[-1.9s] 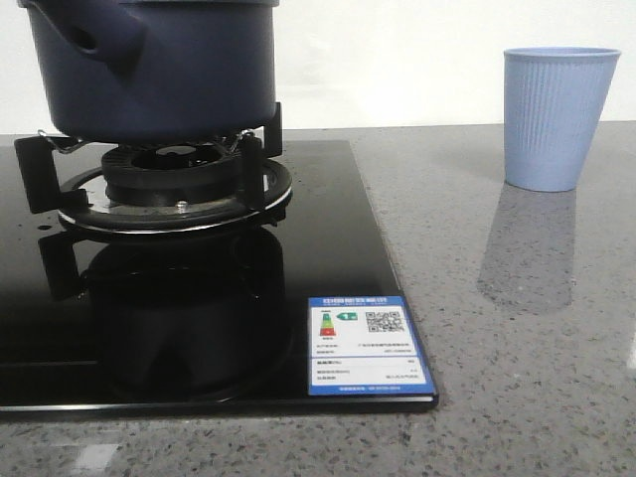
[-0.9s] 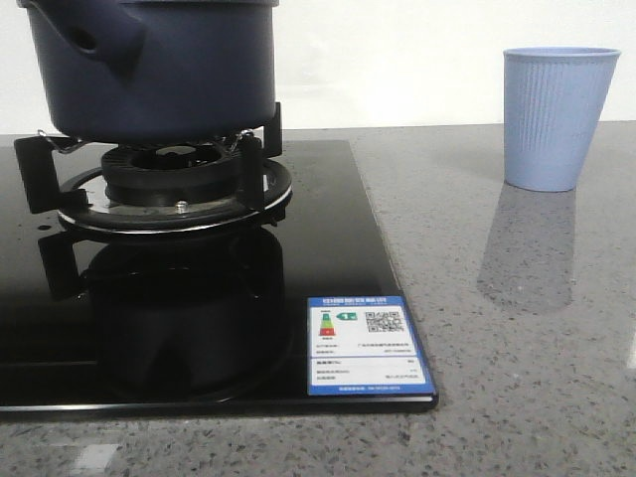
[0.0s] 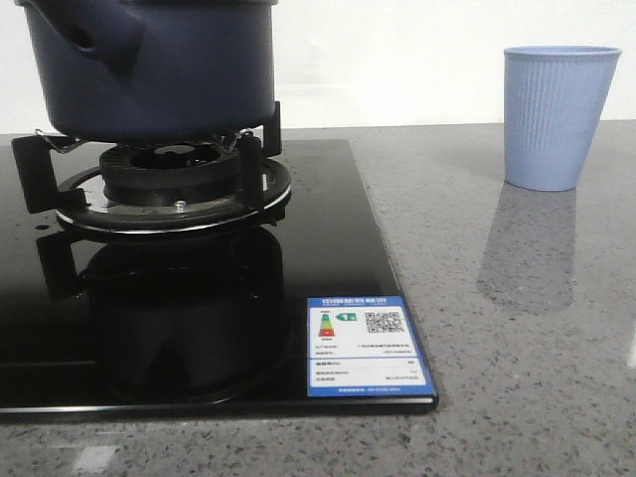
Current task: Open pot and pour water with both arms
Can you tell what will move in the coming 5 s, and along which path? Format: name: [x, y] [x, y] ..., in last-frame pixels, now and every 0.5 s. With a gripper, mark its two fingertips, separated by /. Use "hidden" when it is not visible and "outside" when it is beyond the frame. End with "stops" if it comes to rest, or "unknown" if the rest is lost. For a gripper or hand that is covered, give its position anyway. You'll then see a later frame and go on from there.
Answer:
right gripper: outside outside outside outside outside outside outside [624, 40]/[634, 42] [564, 83]/[609, 79] [519, 116]/[587, 106] [499, 129]/[574, 116]

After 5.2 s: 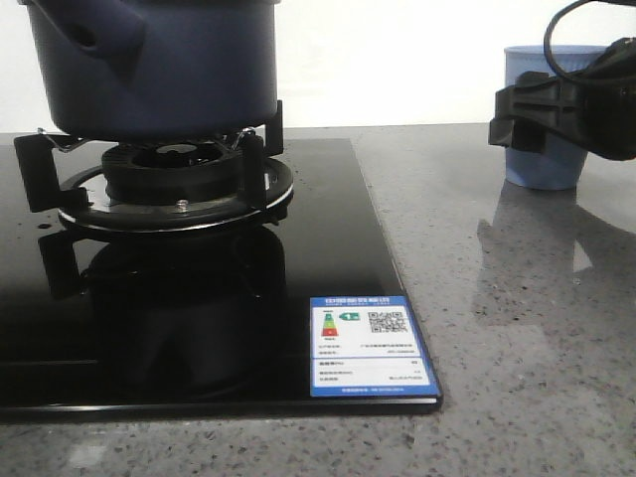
light blue ribbed cup: [555, 114] [554, 113] [524, 57] [447, 2] [388, 2] hidden hidden hidden hidden hidden hidden
right gripper: [492, 133]/[568, 119] [496, 133]/[561, 121] [472, 76]/[536, 65] [439, 15]/[502, 5] outside outside outside outside outside outside outside

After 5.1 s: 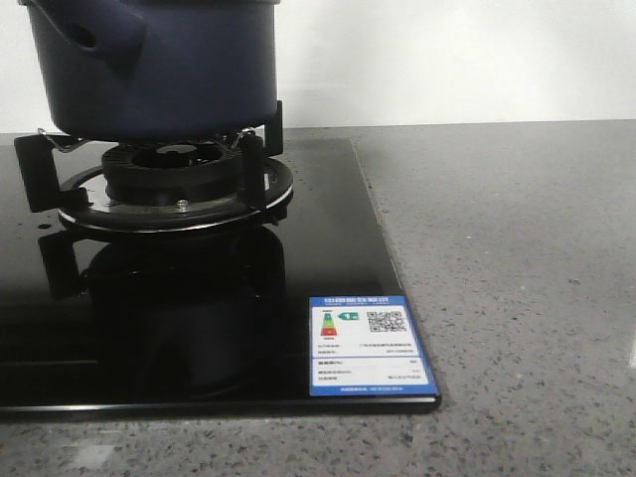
light blue ribbed cup: hidden hidden [590, 65] [556, 91] [548, 103] [549, 111] stops
right gripper: outside outside [540, 85]/[604, 79] [506, 116]/[570, 107] [499, 127]/[562, 117] [490, 117]/[570, 111] [534, 108]/[603, 104] [588, 96]/[634, 94] [614, 78]/[634, 80] stops

